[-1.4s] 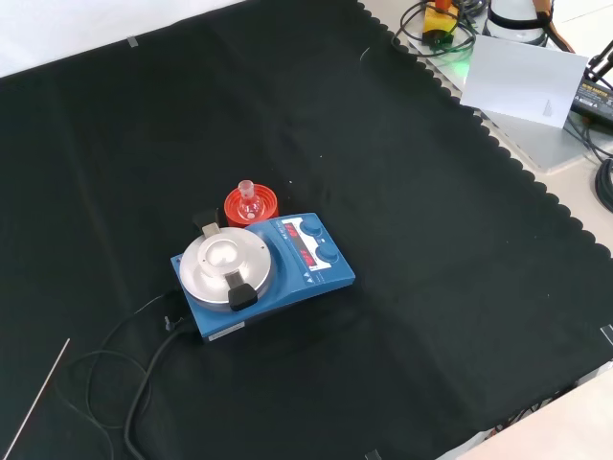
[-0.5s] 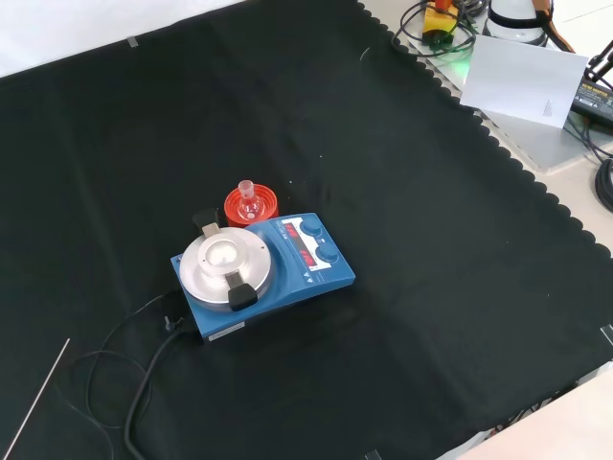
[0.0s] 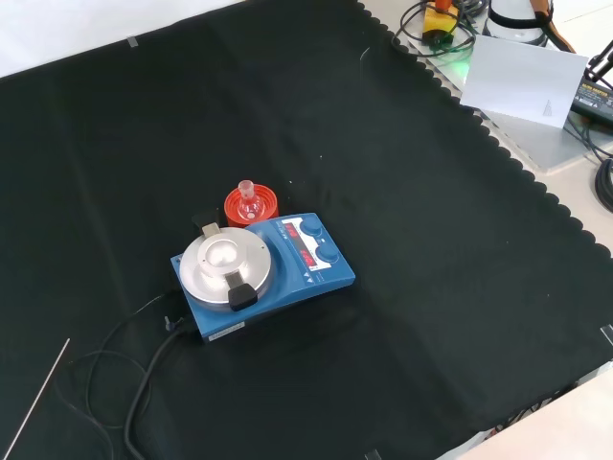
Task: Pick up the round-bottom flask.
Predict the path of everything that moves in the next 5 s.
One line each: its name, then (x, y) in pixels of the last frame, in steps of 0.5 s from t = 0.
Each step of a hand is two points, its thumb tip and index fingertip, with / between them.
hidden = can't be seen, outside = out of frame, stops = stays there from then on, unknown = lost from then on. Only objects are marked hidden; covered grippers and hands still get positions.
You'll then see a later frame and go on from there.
white robot hand: outside outside outside (239, 22)/(190, 14) (233, 47)/(182, 35) (237, 70)/(183, 58) (246, 109)/(195, 102) (253, 137)/(204, 134) (256, 153)/(208, 151) (257, 165)/(210, 164) (259, 178)/(213, 178)

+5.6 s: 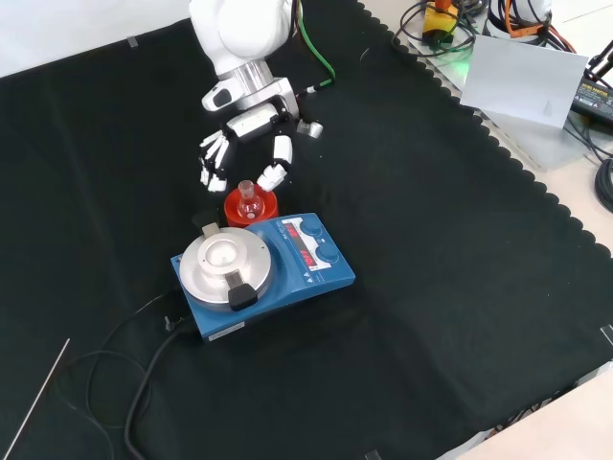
white robot hand: (262, 186)/(220, 188) (262, 187)/(223, 190) (262, 189)/(226, 192) (262, 190)/(229, 193) (259, 190)/(232, 193) (256, 191)/(235, 191) (251, 189)/(242, 186) (253, 186)/(244, 184) (258, 187)/(221, 180) (261, 195)/(222, 188) (259, 199)/(226, 193)

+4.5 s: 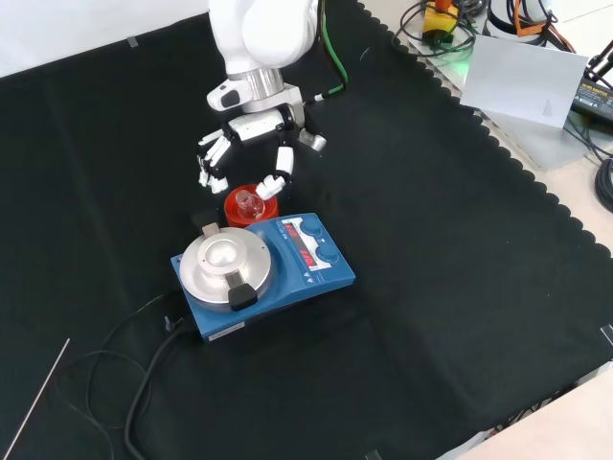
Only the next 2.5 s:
white robot hand: (261, 195)/(222, 188) (259, 199)/(226, 193) (258, 203)/(229, 198) (257, 205)/(234, 200) (256, 203)/(233, 196) (254, 196)/(231, 189)

